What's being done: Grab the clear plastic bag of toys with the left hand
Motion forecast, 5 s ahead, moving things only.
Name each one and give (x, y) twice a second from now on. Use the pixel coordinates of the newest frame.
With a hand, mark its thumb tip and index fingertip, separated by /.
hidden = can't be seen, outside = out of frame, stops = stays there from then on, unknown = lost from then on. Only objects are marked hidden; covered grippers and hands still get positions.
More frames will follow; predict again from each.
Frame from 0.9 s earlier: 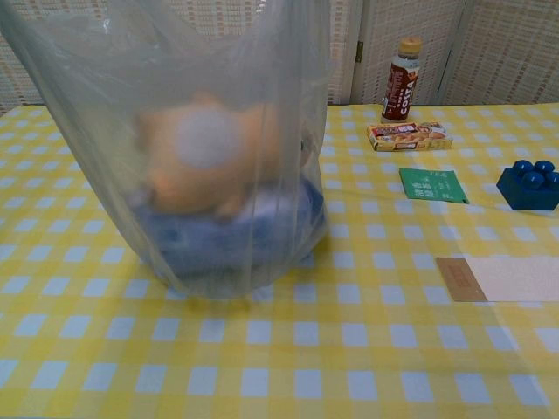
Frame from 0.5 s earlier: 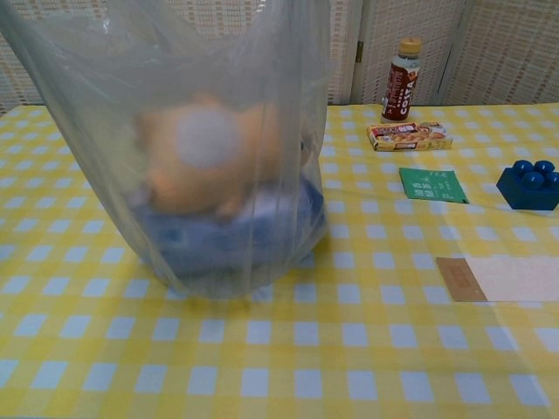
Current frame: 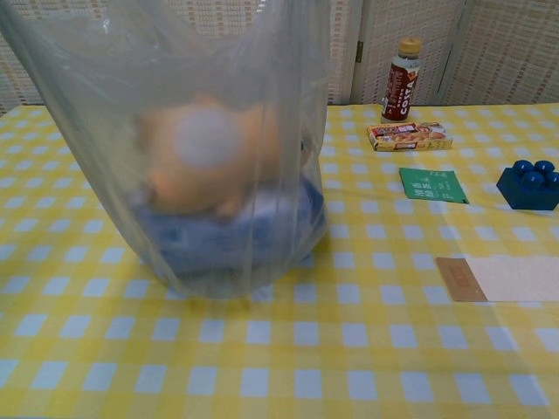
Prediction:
clear plastic bag of toys: (194, 144) (194, 144) (194, 144) (194, 144) (195, 146) (198, 149) (202, 152) (206, 155) (209, 154) (211, 152) (218, 154)
left robot hand: outside (0, 147)/(54, 0) (28, 155)/(92, 0) (48, 161)/(117, 0) (64, 168)/(136, 0) (85, 176)/(166, 7) (116, 186)/(210, 17) (140, 197)/(242, 23) (155, 185)/(260, 17) (166, 158)/(274, 0) (202, 136)/(313, 0)

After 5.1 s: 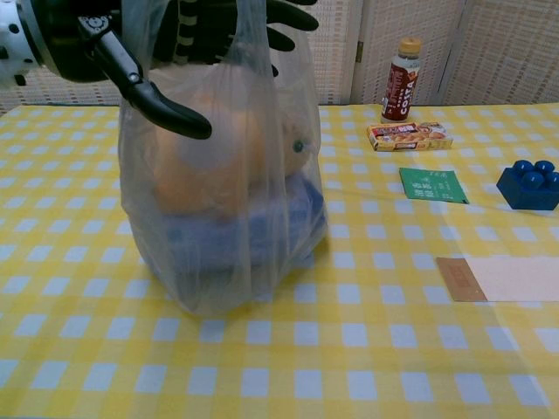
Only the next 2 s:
clear plastic bag of toys: (219, 155) (224, 160) (227, 152) (214, 140) (194, 116)
left robot hand: (210, 132)/(321, 0) (248, 19)/(377, 0) (296, 16)/(332, 0) (218, 0)/(253, 0) outside

